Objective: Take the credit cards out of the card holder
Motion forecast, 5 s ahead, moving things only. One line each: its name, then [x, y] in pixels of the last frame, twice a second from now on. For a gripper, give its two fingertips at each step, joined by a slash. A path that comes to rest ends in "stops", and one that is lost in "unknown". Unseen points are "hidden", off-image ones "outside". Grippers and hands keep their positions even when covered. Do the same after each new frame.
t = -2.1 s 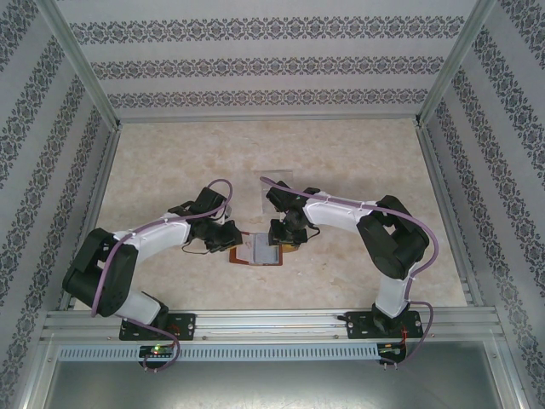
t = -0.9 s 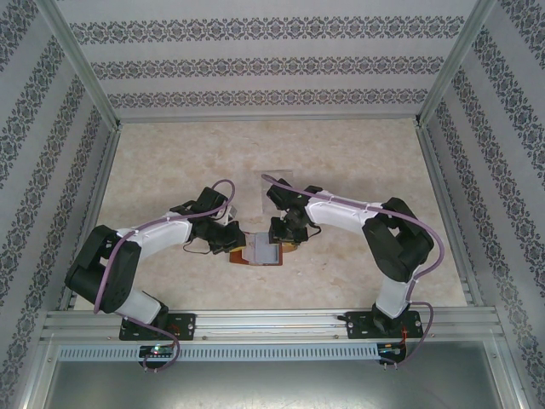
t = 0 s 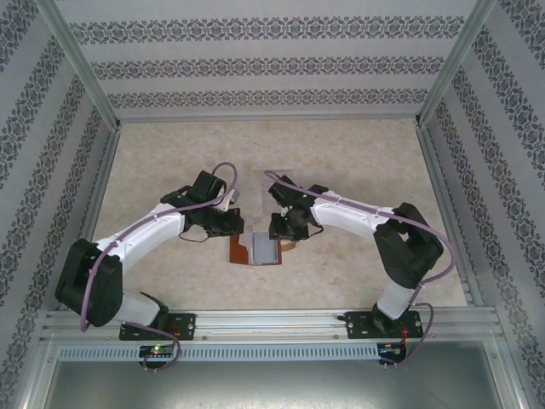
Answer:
pale pink credit card: [246, 233] [257, 204] [278, 181] [281, 183] [279, 195] [280, 203] stops
robot's left gripper: [244, 229]/[244, 229] [255, 202]/[255, 202] [274, 181]/[274, 181] [277, 185]/[277, 185] [277, 193]/[277, 193] [278, 203]/[278, 204] [272, 197]/[274, 203] [272, 187]/[275, 195] [266, 188]/[272, 192] [249, 200]/[256, 203] [249, 213]/[256, 213]
robot's right gripper: [273, 236]/[282, 237] [295, 222]/[304, 224] [314, 217]/[323, 220] [321, 223]/[330, 225] [322, 224]/[331, 227] [323, 226]/[332, 229] [322, 225]/[331, 228] [318, 221]/[327, 224] [293, 226]/[301, 228] [282, 235]/[290, 237] [283, 239]/[290, 240]

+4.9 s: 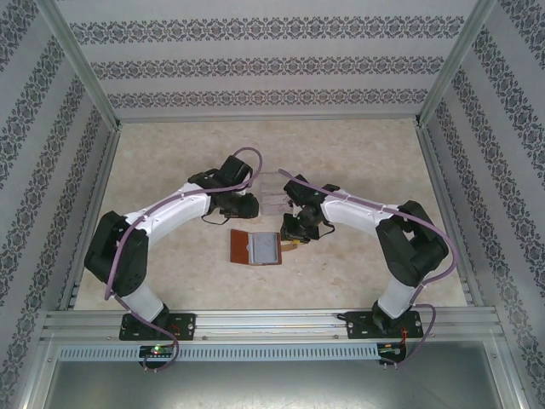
robot's left gripper: [248, 211]/[256, 211] [251, 222]/[258, 221] [269, 237]/[276, 236] [274, 246]/[281, 244] [269, 246]/[278, 244] [261, 247]/[274, 246] [253, 247]/[270, 247] [249, 247]/[263, 247] [250, 243]/[256, 243] [231, 245]/[240, 247] [229, 235]/[238, 237]

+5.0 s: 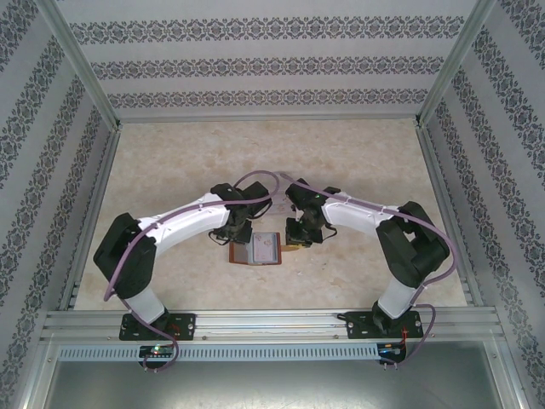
robot's left gripper: [229, 235]/[238, 237] [246, 234]/[255, 233] [254, 238]/[261, 236] [254, 240]/[259, 239] [253, 244]/[258, 243] [254, 244]/[257, 244] [253, 244]/[256, 244] [252, 244]/[255, 244] [250, 245]/[254, 244] [250, 240]/[255, 238] [251, 244]/[257, 242]
robot's right gripper: [288, 243]/[293, 244] [278, 240]/[284, 241] [270, 242]/[277, 244] [270, 245]/[275, 246] [270, 245]/[275, 245] [270, 244]/[276, 246] [271, 245]/[276, 246] [273, 245]/[276, 245] [271, 240]/[278, 241] [269, 247]/[277, 248] [269, 247]/[276, 248]

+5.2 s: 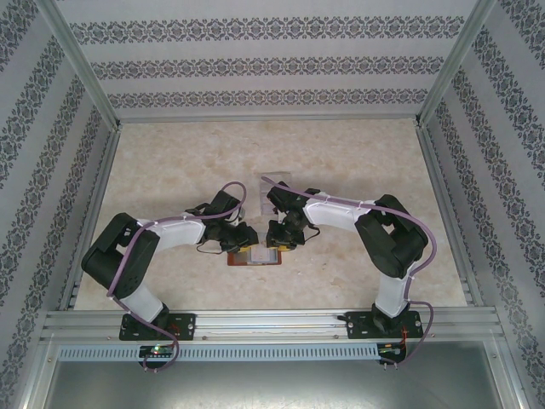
pale pink credit card: [261, 246] [257, 246] [254, 246] [246, 246] [244, 246] [247, 246] [247, 245] [247, 241] [250, 229] [258, 212] [267, 201]
robot's left gripper: [253, 245]/[259, 243] [253, 242]/[256, 241] [248, 243]/[250, 242] [240, 242]/[242, 242] [238, 242]/[241, 241] [244, 242]/[249, 241] [244, 247]/[247, 246] [245, 241]/[245, 241] [249, 229]/[249, 229] [257, 211]/[257, 211] [265, 197]/[265, 197]
robot's right gripper: [269, 247]/[276, 248] [269, 247]/[276, 248] [269, 247]/[276, 248] [269, 247]/[276, 248] [270, 247]/[276, 248] [270, 247]/[276, 248] [270, 247]/[276, 248] [273, 241]/[280, 242] [291, 228]/[298, 230] [300, 226]/[306, 228] [305, 226]/[312, 228]

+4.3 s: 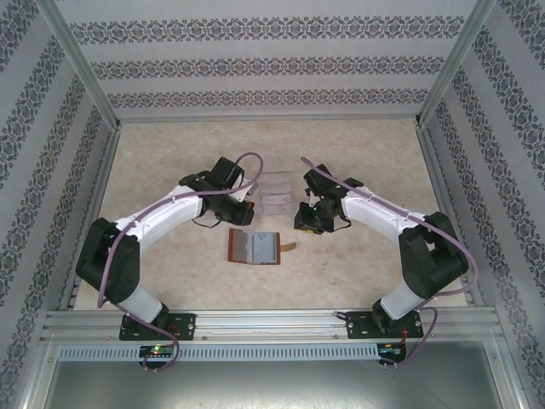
pale pink credit card: [255, 216] [263, 205] [272, 194] [277, 191] [280, 193] [279, 199] stops
robot's left gripper: [252, 219]/[252, 219] [263, 202]/[263, 202] [266, 196]/[266, 196] [275, 192]/[275, 192] [275, 193]/[275, 193] [275, 199]/[276, 201] [274, 194]/[275, 199] [268, 186]/[270, 190] [256, 185]/[257, 185] [253, 191]/[253, 192] [247, 204]/[250, 205]
robot's right gripper: [297, 227]/[303, 229] [304, 226]/[311, 228] [306, 225]/[313, 227] [310, 225]/[317, 227] [314, 224]/[321, 226] [315, 224]/[321, 226] [315, 224]/[321, 226] [308, 226]/[315, 228] [298, 229]/[305, 230] [284, 238]/[290, 239] [282, 242]/[289, 243]

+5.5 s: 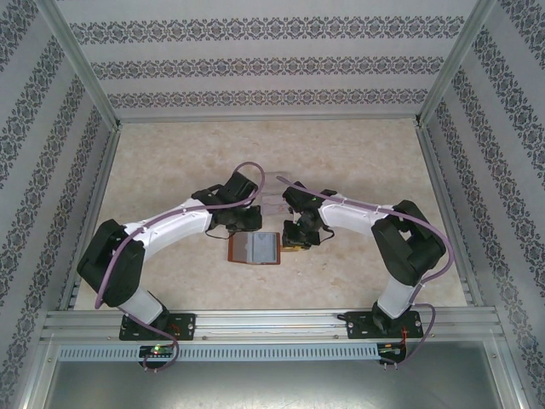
robot's left gripper: [258, 224]/[260, 224] [272, 236]/[275, 236] [274, 246]/[277, 245] [269, 249]/[275, 248] [259, 248]/[269, 247] [247, 246]/[260, 246] [243, 242]/[253, 243] [245, 239]/[248, 240] [242, 240]/[242, 240] [236, 247]/[237, 247] [225, 244]/[231, 245]

